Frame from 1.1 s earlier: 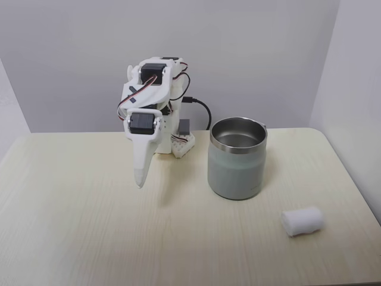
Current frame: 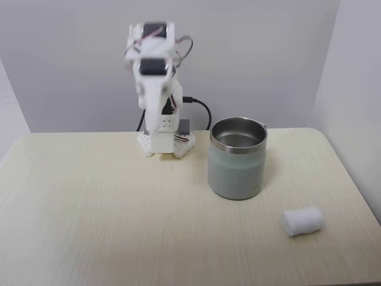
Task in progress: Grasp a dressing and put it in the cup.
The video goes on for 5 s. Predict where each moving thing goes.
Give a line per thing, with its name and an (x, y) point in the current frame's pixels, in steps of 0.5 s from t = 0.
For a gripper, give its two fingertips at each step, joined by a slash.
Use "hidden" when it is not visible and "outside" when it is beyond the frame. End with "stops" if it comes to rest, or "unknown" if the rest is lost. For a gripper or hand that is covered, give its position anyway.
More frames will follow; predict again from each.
white gauze roll: (302, 221) (302, 221) (302, 221) (302, 221) (302, 220) (299, 206) (296, 157) (272, 130) (239, 120) (230, 118) hidden
white robot gripper: (151, 131)/(151, 133) (206, 149)/(217, 164) (260, 168)/(283, 194) (289, 202)/(314, 227) (297, 215)/(319, 238) (298, 205)/(311, 215) (294, 156)/(309, 163) (266, 129)/(284, 135) (230, 119)/(250, 120) (221, 118)/(240, 120) (221, 119)/(247, 119)

